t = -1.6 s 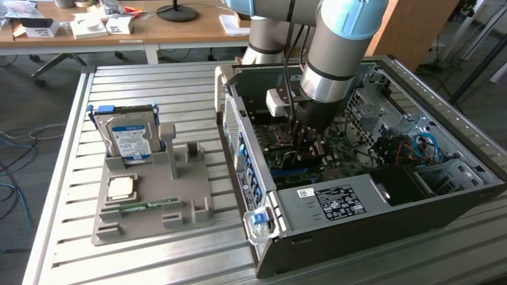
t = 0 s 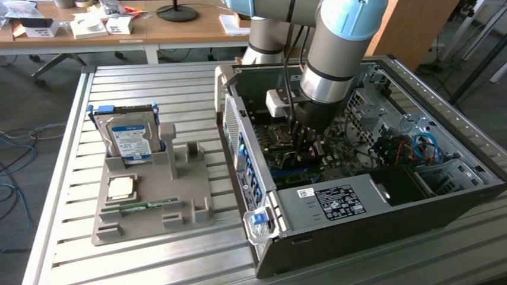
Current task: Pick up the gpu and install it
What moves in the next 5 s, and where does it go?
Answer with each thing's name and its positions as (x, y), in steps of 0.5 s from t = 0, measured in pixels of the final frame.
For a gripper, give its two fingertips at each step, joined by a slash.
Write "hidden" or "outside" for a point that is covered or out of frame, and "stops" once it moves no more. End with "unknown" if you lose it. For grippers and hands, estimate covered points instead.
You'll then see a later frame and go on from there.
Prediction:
gripper: (294, 155)/(297, 161) (294, 155)/(297, 161) (294, 155)/(297, 161) (294, 155)/(297, 161) (294, 155)/(297, 161) (294, 154)/(298, 163) (293, 152)/(298, 164) (294, 151)/(299, 162) (295, 146)/(301, 157) (297, 140)/(303, 152) (300, 133)/(305, 145)

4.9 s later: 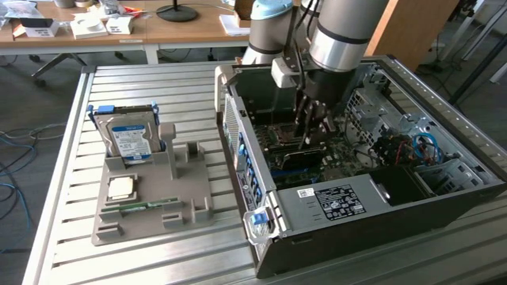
gripper: (299, 135)/(305, 146) (302, 128)/(307, 139) (303, 123)/(309, 135) (303, 123)/(309, 135) (303, 123)/(309, 135) (303, 124)/(309, 134) (305, 128)/(306, 130) (306, 129)/(306, 129) (306, 129)/(306, 129) (305, 132)/(305, 133) (303, 136)/(304, 136)

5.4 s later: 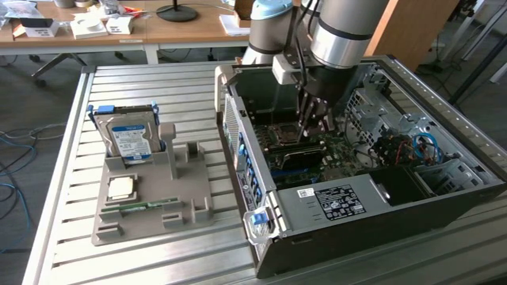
gripper: (303, 138)/(303, 138) (302, 141)/(302, 141) (301, 143)/(301, 144) (301, 143)/(301, 144) (299, 143)/(299, 143) (297, 142)/(297, 142) (296, 143)/(296, 143) (295, 145)/(295, 146) stops

